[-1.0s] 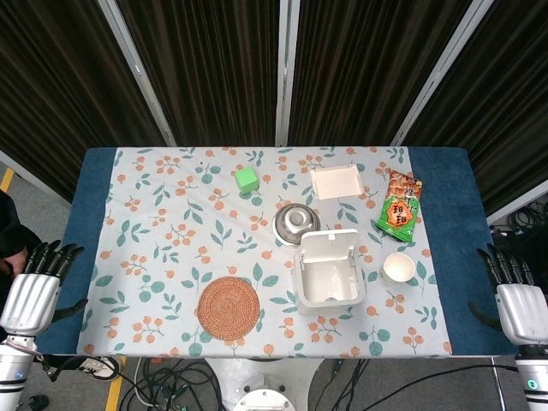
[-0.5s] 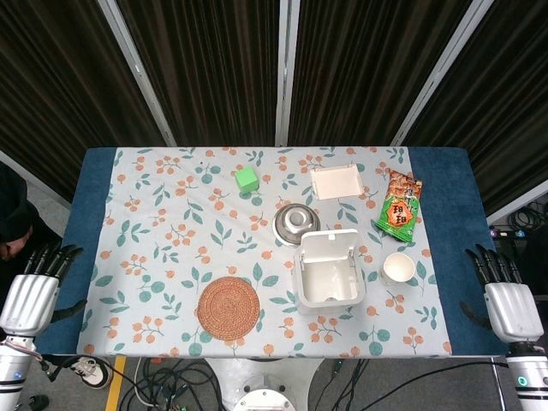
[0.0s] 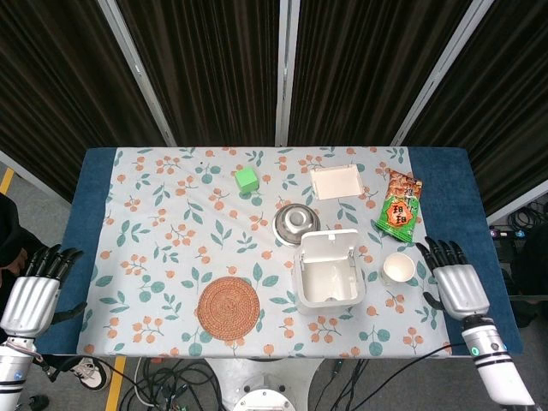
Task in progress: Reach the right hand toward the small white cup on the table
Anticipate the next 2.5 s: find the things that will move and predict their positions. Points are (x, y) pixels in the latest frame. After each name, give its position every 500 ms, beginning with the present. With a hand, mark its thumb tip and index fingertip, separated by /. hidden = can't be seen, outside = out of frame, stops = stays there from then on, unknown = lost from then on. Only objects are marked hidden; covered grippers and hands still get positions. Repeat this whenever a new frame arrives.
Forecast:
small white cup: (397, 269) (397, 269) (395, 271) (408, 263) (363, 271) (328, 283)
right hand: (424, 293)/(416, 243) (394, 289)/(381, 243) (392, 284)/(380, 248) (407, 274)/(398, 247) (365, 287)/(350, 260) (340, 294)/(315, 254)

